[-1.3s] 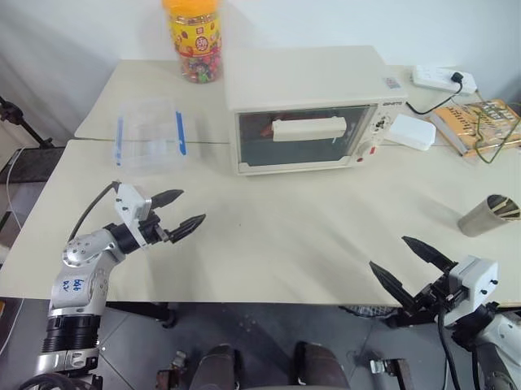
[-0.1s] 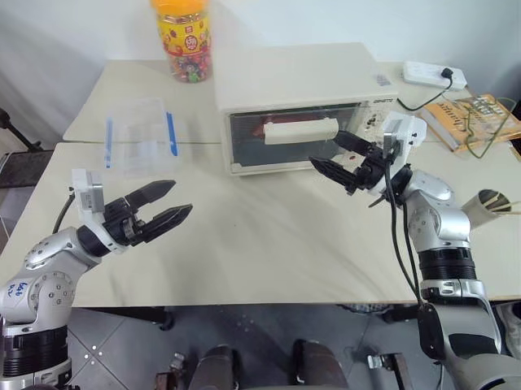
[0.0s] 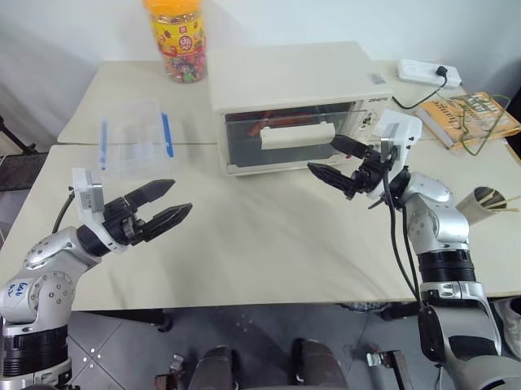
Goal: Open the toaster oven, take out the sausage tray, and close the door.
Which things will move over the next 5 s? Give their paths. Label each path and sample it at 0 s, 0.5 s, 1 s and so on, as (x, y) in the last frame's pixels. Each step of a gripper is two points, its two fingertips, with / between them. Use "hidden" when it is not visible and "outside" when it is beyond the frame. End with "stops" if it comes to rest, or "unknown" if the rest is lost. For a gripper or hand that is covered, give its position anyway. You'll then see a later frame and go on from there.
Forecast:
glass oven door with white handle: (289, 141) (293, 155) (298, 170) (300, 187) (294, 198) (288, 198) (282, 198) (280, 197) (281, 197) stops
metal baking tray: (272, 121) (276, 121) (281, 121) (283, 121) (277, 121) (271, 120) (265, 119) (263, 119) (267, 127) (273, 142) (278, 147)
red sausage: (244, 115) (248, 115) (252, 115) (255, 115) (249, 115) (243, 115) (237, 114) (234, 113) (239, 119) (246, 131) (252, 142)
red sausage: (260, 124) (264, 124) (268, 124) (271, 124) (265, 124) (258, 124) (252, 123) (250, 121) (255, 131) (260, 149) (264, 155)
red sausage: (290, 120) (294, 121) (299, 121) (301, 121) (295, 120) (289, 119) (283, 118) (281, 117) (285, 127) (292, 147) (296, 153)
left gripper: (175, 181)/(193, 205) (204, 178)/(216, 194) (234, 175)/(239, 184) (259, 181)/(259, 183) (250, 198)/(254, 207) (207, 188)/(226, 207) (195, 169)/(220, 194) (212, 139)/(235, 164) (222, 125)/(244, 150) (219, 150)/(239, 168) (231, 169)/(240, 174)
right gripper: (329, 141)/(307, 164) (345, 165)/(325, 192) (362, 188)/(342, 220) (389, 206)/(368, 241) (362, 161)/(337, 198) (302, 122)/(291, 152) (281, 124)/(280, 137) (279, 130)/(279, 135) (284, 142)/(284, 147) (289, 164)/(289, 168) (293, 172)/(293, 176)

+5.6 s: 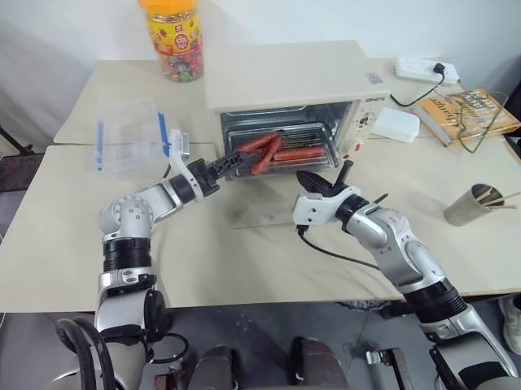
metal baking tray: (282, 147) (278, 134) (275, 134) (275, 134) (277, 137) (284, 152) (298, 170) (292, 177) (282, 180) (275, 185) (227, 192)
red sausage: (256, 144) (252, 128) (250, 128) (250, 128) (253, 130) (258, 144) (269, 162) (261, 171) (249, 176) (238, 186) (193, 195)
red sausage: (267, 155) (263, 139) (261, 139) (261, 139) (263, 142) (269, 157) (281, 176) (275, 185) (265, 190) (256, 196) (216, 205)
red sausage: (299, 154) (295, 136) (293, 137) (293, 137) (295, 140) (302, 156) (315, 175) (312, 179) (303, 180) (293, 183) (250, 184)
left gripper: (242, 151)/(248, 156) (213, 153)/(229, 167) (214, 148)/(231, 174) (216, 150)/(231, 174) (218, 152)/(233, 175) (216, 148)/(231, 170) (213, 158)/(226, 178) (234, 175)/(237, 178) (242, 166)/(239, 171) (232, 180)/(230, 184) (186, 193)/(186, 198)
right gripper: (296, 171)/(296, 175) (295, 149)/(295, 155) (298, 141)/(292, 160) (291, 145)/(290, 155) (289, 151)/(290, 156) (296, 168)/(297, 174) (309, 188)/(312, 194) (305, 193)/(309, 200) (298, 197)/(301, 203) (302, 184)/(298, 209) (354, 181)/(336, 218)

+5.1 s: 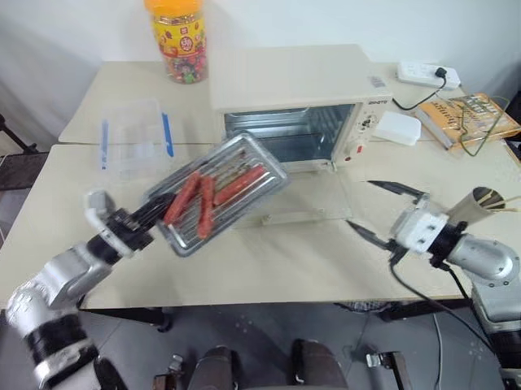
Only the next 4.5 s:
glass oven door with white handle: (291, 198) (294, 197) (293, 182) (293, 153) (296, 141) (304, 139) (309, 140) (305, 140) (295, 139) (296, 139)
metal baking tray: (216, 193) (154, 201) (143, 191) (158, 202) (207, 235) (275, 234) (307, 238) (305, 239) (297, 240) (297, 241)
red sausage: (182, 197) (137, 222) (125, 217) (137, 226) (184, 250) (233, 235) (267, 231) (273, 234) (268, 238) (268, 238)
red sausage: (206, 207) (157, 215) (148, 205) (159, 216) (197, 249) (243, 240) (275, 238) (281, 241) (275, 243) (276, 244)
red sausage: (239, 184) (177, 183) (161, 172) (178, 189) (243, 238) (290, 239) (316, 244) (314, 246) (305, 246) (305, 246)
left gripper: (175, 196)/(175, 201) (120, 219)/(122, 224) (113, 215)/(115, 220) (125, 220)/(127, 225) (165, 234)/(166, 240) (232, 221)/(231, 226) (270, 218)/(268, 222) (274, 214)/(268, 219) (227, 212)/(226, 230) (172, 214)/(180, 253)
right gripper: (367, 181)/(346, 220) (357, 216)/(357, 219) (350, 193)/(350, 195) (359, 175)/(355, 186) (377, 199)/(366, 233) (410, 226)/(389, 266) (433, 255)/(407, 296) (433, 256)/(406, 297) (419, 240)/(397, 283) (406, 224)/(389, 269)

